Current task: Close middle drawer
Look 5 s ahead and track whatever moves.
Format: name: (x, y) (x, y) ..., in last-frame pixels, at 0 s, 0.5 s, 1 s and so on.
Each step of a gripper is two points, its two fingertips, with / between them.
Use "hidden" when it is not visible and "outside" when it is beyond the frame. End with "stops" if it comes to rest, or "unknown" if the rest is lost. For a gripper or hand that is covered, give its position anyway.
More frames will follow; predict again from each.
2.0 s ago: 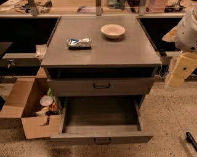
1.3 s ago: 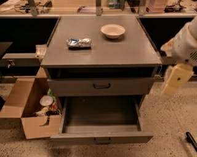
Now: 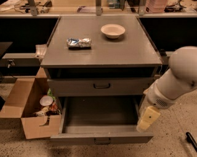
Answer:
robot gripper: (140, 130)/(144, 93) (130, 142)/(135, 114) (123, 146)/(126, 136) (124, 146)/(124, 142) (125, 146)/(124, 143) (127, 146)/(126, 143) (129, 144)/(127, 142) (129, 144)/(128, 142) (128, 144)/(127, 141) stops

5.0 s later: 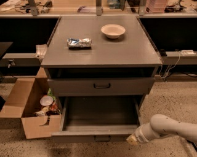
gray drawer with black handle: (102, 120) (102, 120) (102, 120) (102, 120) (102, 120) (102, 120) (102, 120) (102, 118) (102, 117) (101, 115) (101, 113)
robot gripper: (128, 142)/(127, 140) (128, 142)/(127, 140) (128, 142)/(127, 140) (126, 145)/(125, 142) (126, 147)/(124, 144) (125, 146)/(124, 143) (124, 144)/(123, 141) (123, 142)/(122, 139) (122, 138)/(121, 136) (121, 134)/(120, 132) (120, 130)/(119, 128)

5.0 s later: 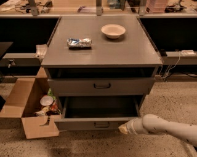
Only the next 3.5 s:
gray drawer with black handle: (101, 113) (101, 113) (101, 112) (101, 111) (101, 110) (101, 109) (101, 108) (101, 107)
robot gripper: (120, 130)/(119, 128) (119, 128)/(118, 126) (119, 127)/(118, 124) (119, 126)/(117, 123) (118, 124)/(117, 121) (117, 122)/(116, 119) (117, 120)/(116, 117) (117, 118)/(116, 115)

